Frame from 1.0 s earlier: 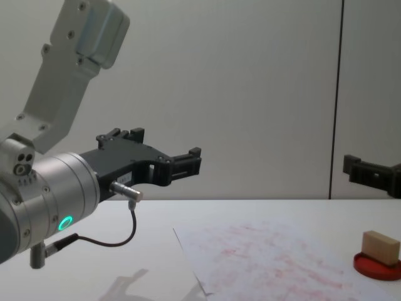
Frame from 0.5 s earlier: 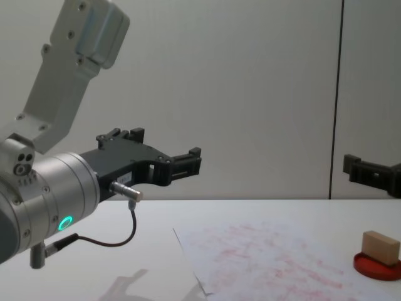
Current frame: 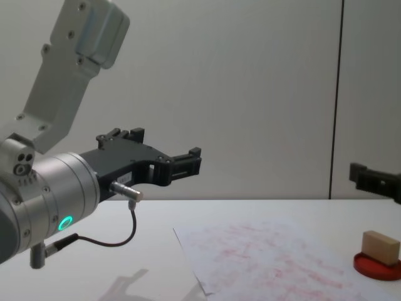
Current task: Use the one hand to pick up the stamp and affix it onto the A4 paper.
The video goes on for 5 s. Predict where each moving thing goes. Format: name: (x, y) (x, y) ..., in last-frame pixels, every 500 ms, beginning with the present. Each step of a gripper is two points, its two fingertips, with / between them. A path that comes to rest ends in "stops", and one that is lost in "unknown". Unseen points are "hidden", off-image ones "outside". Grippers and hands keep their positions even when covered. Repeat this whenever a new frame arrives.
wooden stamp: (381, 248) (381, 248) (381, 248) (381, 248) (381, 248) (381, 248) (372, 238) (362, 225) (361, 240) (362, 262) (363, 276)
right gripper: (354, 171)/(400, 161) (373, 199)/(400, 191) (379, 219)/(400, 211) (372, 234)/(400, 223) (368, 243)/(398, 232) (369, 244)/(391, 238) (362, 234)/(380, 229) (354, 220)/(369, 216) (353, 235)/(368, 230) (354, 256)/(371, 250) (355, 270)/(372, 264)

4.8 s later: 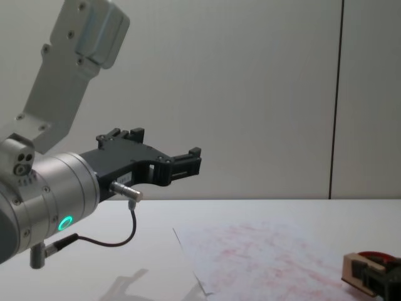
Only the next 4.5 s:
wooden stamp: (363, 275) (362, 277) (362, 279) (363, 259) (367, 206) (371, 215) (376, 234) (380, 245) (382, 250) (382, 251)
right gripper: (355, 269)/(372, 263) (355, 271)/(371, 266) (354, 273)/(370, 269) (355, 253)/(371, 249) (360, 200)/(375, 196) (363, 209)/(378, 205) (369, 229)/(383, 225) (372, 240)/(387, 236) (369, 243)/(392, 237) (358, 237)/(400, 227)

